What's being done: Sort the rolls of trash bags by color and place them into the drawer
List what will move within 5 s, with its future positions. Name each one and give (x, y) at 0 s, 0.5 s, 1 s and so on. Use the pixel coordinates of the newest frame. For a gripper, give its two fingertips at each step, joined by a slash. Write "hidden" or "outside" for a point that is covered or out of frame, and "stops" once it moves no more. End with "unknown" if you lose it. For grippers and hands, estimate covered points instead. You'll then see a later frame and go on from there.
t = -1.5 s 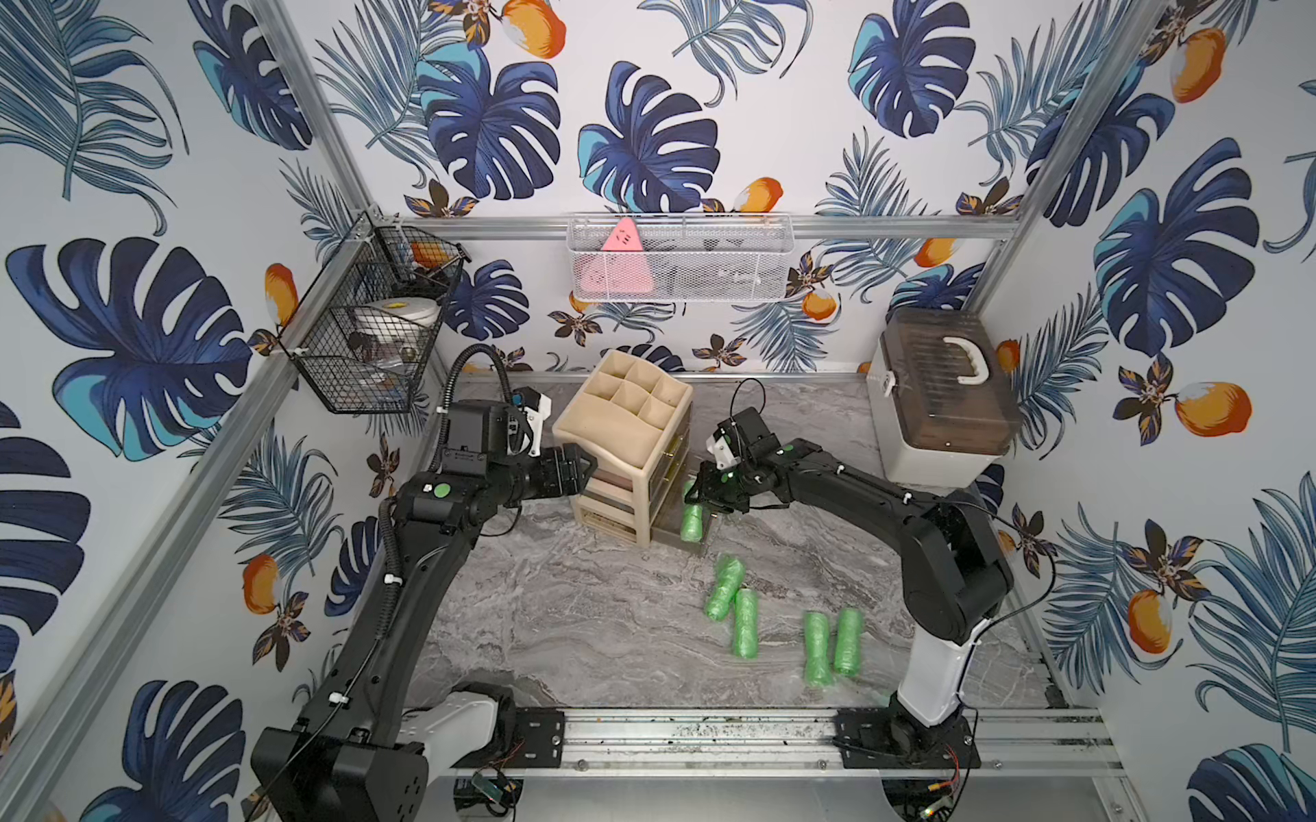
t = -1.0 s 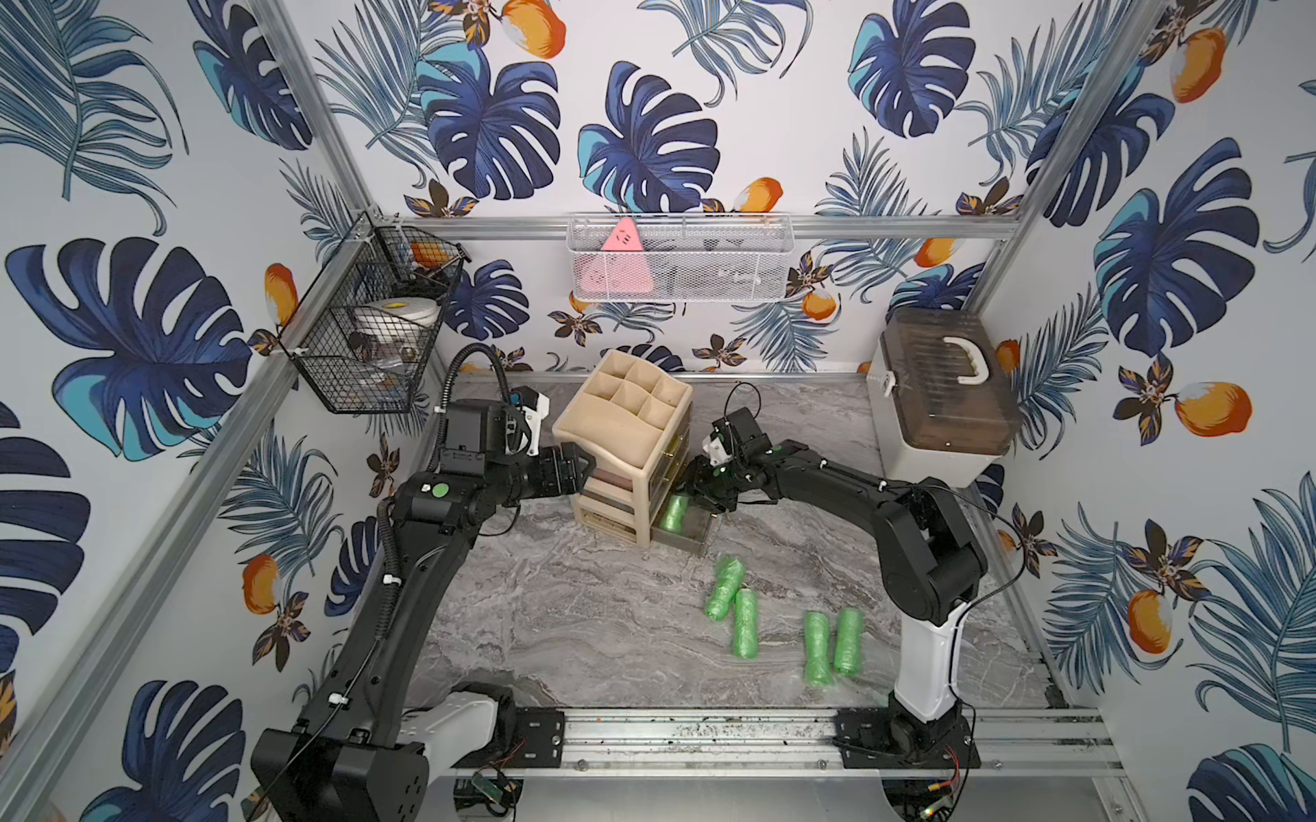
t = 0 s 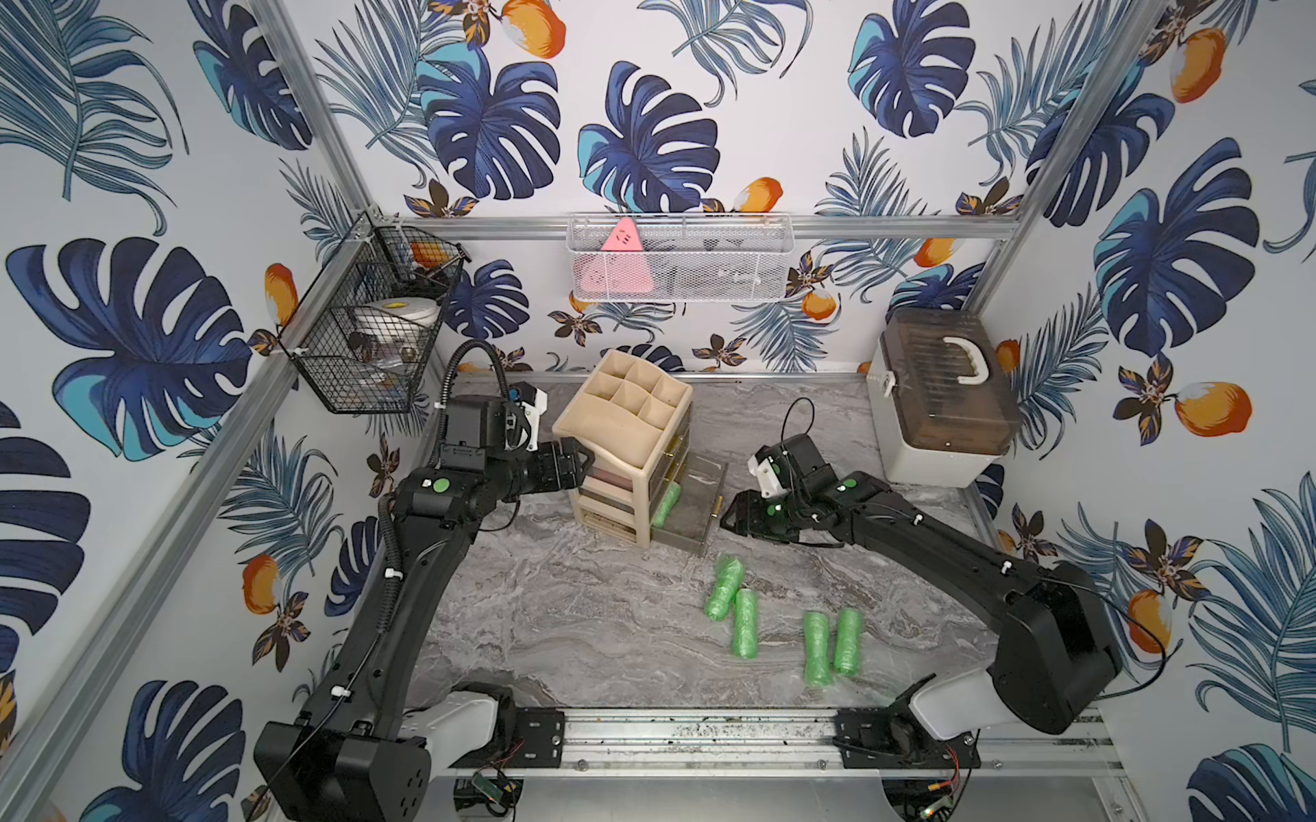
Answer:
green trash bag roll: (744, 623) (746, 623) (747, 623) (744, 615) (720, 577) (697, 538) (678, 507) (678, 506) (686, 510) stops
robot's left gripper: (553, 461)/(593, 456) (551, 453)/(592, 448) (539, 434)/(583, 429) (535, 420)/(579, 414) (545, 422)/(582, 416) stops
robot's right gripper: (721, 524)/(744, 529) (741, 605)/(769, 608) (736, 615)/(761, 618) (739, 602)/(749, 603) (713, 516)/(722, 519) (682, 489)/(690, 493) (673, 496)/(682, 502) (663, 489)/(688, 508) (671, 480)/(697, 494) (695, 490)/(720, 500) (726, 561)/(752, 571)

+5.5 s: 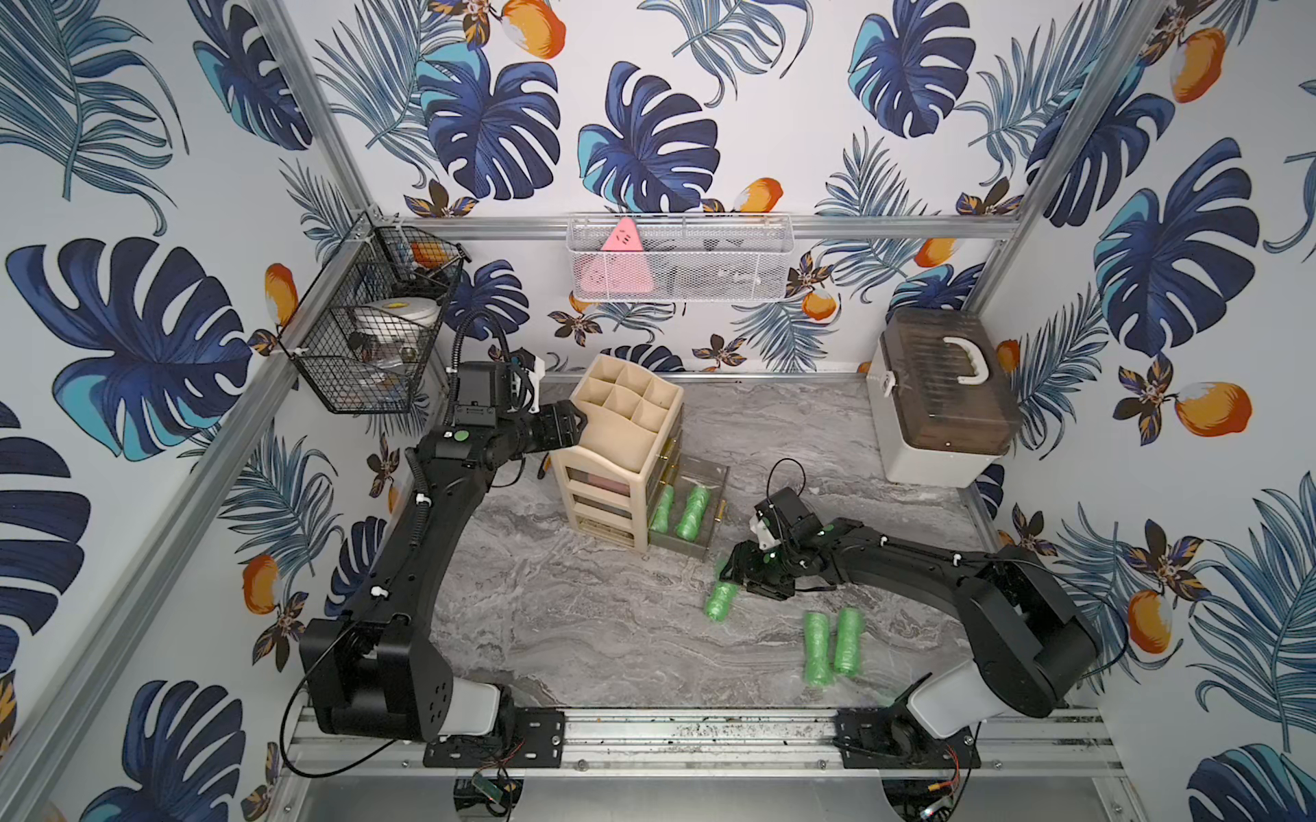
green trash bag roll: (724, 588) (724, 586) (725, 545) (693, 508) (696, 514) stops
green trash bag roll: (816, 647) (816, 647) (816, 647) (816, 647) (816, 647) (816, 647) (816, 647) (816, 648) (814, 648) (792, 625) (736, 542)
robot's right gripper: (721, 578)/(746, 588) (723, 580)/(731, 583) (727, 537)/(735, 539) (687, 493)/(697, 498) (670, 493)/(691, 503) (686, 482)/(709, 491) (746, 542)/(774, 548) (801, 614)/(833, 621) (805, 636)/(832, 644) (789, 616)/(798, 619) (727, 517)/(734, 521)

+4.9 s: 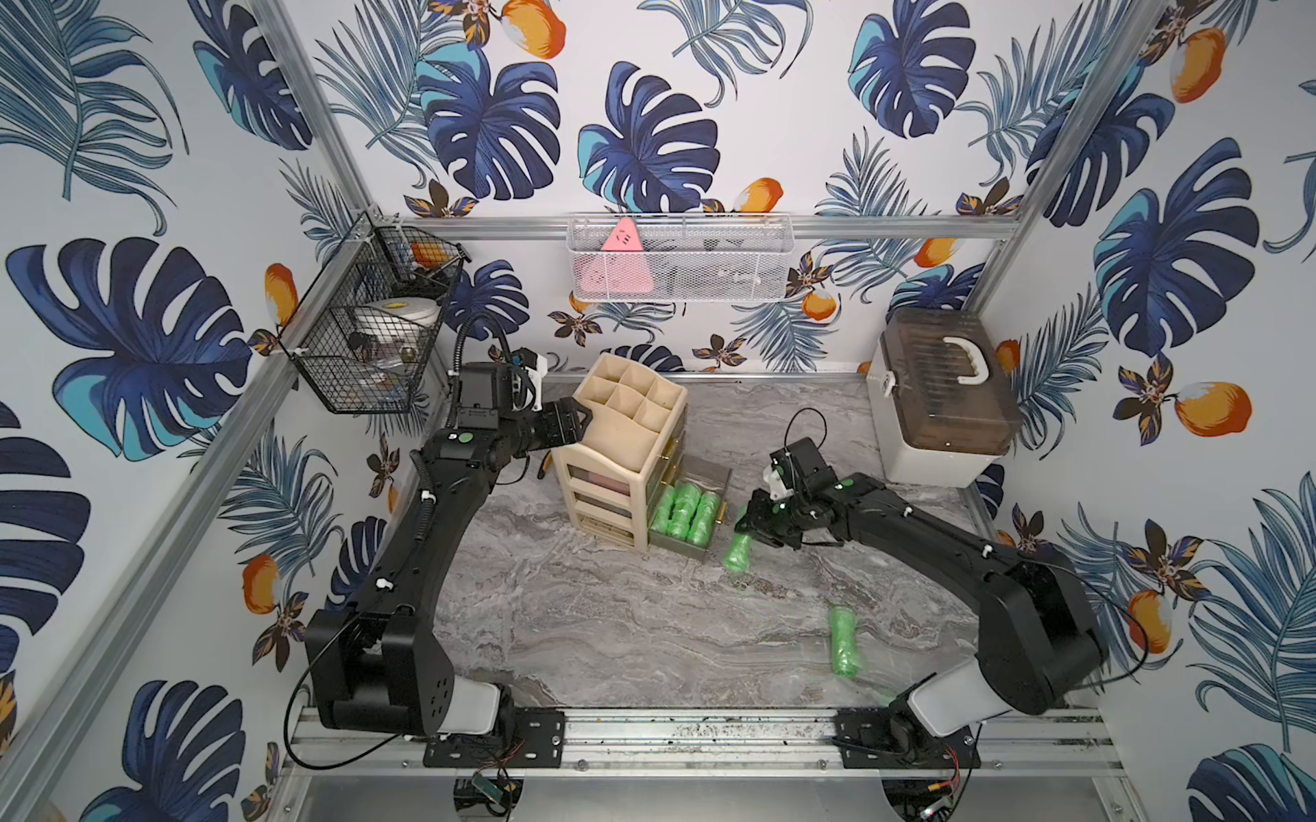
green trash bag roll: (740, 545) (708, 526) (677, 508) stops
green trash bag roll: (843, 639) (843, 639) (843, 639) (843, 639) (843, 639) (843, 639) (843, 639) (843, 641) (829, 628) (770, 556) (704, 496)
robot's right gripper: (736, 529)/(744, 533) (690, 488)/(696, 492) (672, 492)/(678, 497) (664, 489)/(681, 501) (679, 475)/(697, 488) (729, 500)/(755, 508) (791, 578)/(833, 588) (821, 621)/(863, 637) (822, 633)/(837, 638) (756, 554)/(765, 557) (693, 497)/(702, 502)

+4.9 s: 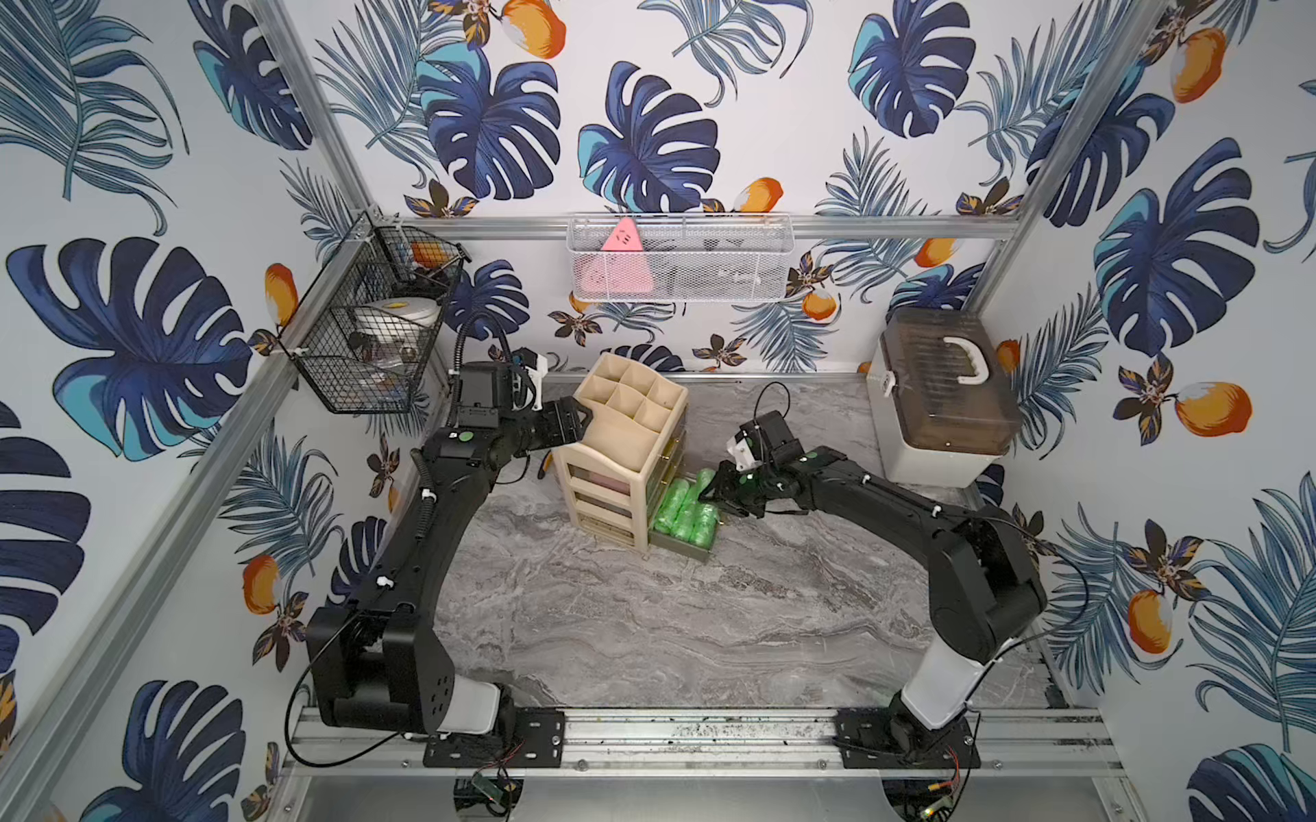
green trash bag roll: (705, 495) (692, 498) (685, 500) (684, 500) (685, 501) (684, 501) (683, 500) (683, 497) stops
robot's right gripper: (699, 499)/(708, 503) (673, 500)/(683, 509) (669, 493)/(684, 506) (679, 488)/(695, 502) (673, 494)/(677, 498) (674, 494)/(678, 498) (668, 489)/(675, 495) (679, 470)/(687, 477) (736, 513)/(742, 518) (724, 522)/(729, 526) (708, 506)/(714, 511)

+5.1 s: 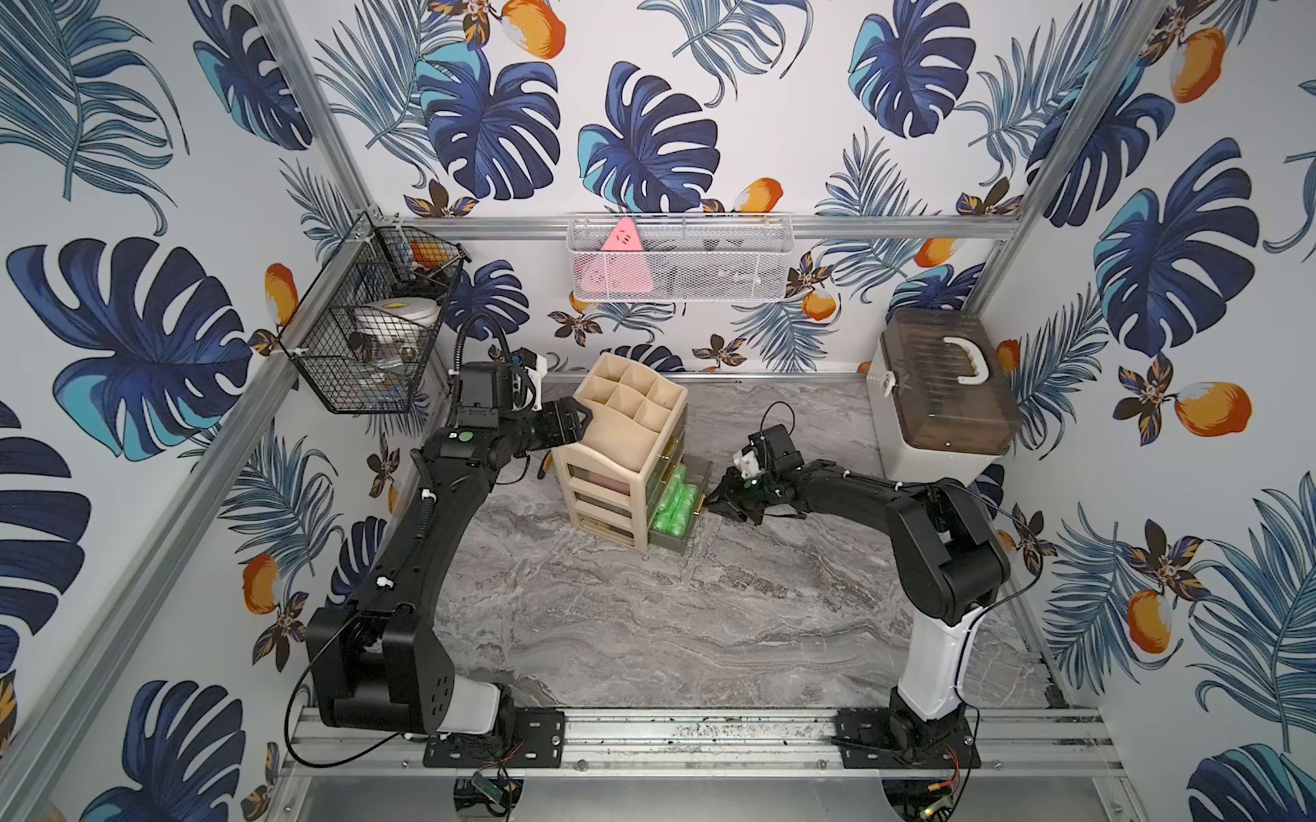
translucent grey drawer: (670, 503) (646, 497) stops
robot's left gripper: (559, 422)/(591, 415) (559, 422)/(591, 416) (556, 420)/(589, 413) (509, 433)/(558, 419) (472, 452)/(524, 429) (492, 438)/(543, 419) (456, 464)/(510, 439) (473, 499)/(524, 479) (492, 524)/(541, 511) (500, 503)/(549, 496) (508, 499)/(558, 495)
robot's right gripper: (703, 503)/(708, 508) (672, 493)/(678, 498) (670, 493)/(677, 499) (738, 462)/(761, 477) (805, 446)/(838, 458) (790, 447)/(823, 454) (798, 443)/(832, 449) (807, 456)/(843, 455) (815, 490)/(852, 490) (818, 498)/(866, 500) (820, 490)/(868, 492)

